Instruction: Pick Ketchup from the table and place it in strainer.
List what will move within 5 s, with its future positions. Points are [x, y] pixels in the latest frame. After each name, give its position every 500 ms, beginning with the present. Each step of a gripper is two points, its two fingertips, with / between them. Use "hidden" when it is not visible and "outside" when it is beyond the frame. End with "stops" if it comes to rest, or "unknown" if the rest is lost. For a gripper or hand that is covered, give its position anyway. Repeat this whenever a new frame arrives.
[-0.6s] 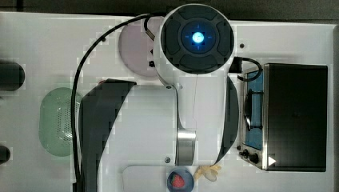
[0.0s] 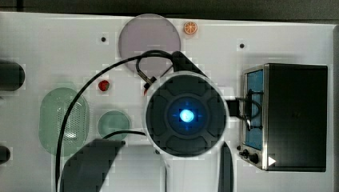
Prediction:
red ketchup bottle: [154, 108] [154, 108] [154, 108] [154, 108] [154, 107] [154, 104] [154, 101] [135, 105] [102, 113] [69, 121] [57, 125]
gripper: [187, 118]/[160, 92] [179, 106]/[152, 95] [177, 104]/[152, 105] [170, 107]/[148, 111] [168, 114]/[148, 118] [166, 109]/[152, 111] [171, 108]/[155, 111] [159, 102]/[141, 106] [118, 114]/[100, 116] [75, 126]/[57, 127] [61, 130]/[44, 129]

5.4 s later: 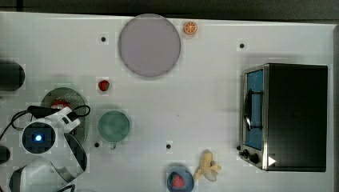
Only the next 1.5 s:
gripper: [67, 130]/[43, 127] [72, 117]/[44, 113] [127, 105]/[101, 91] [193, 119]/[169, 91]

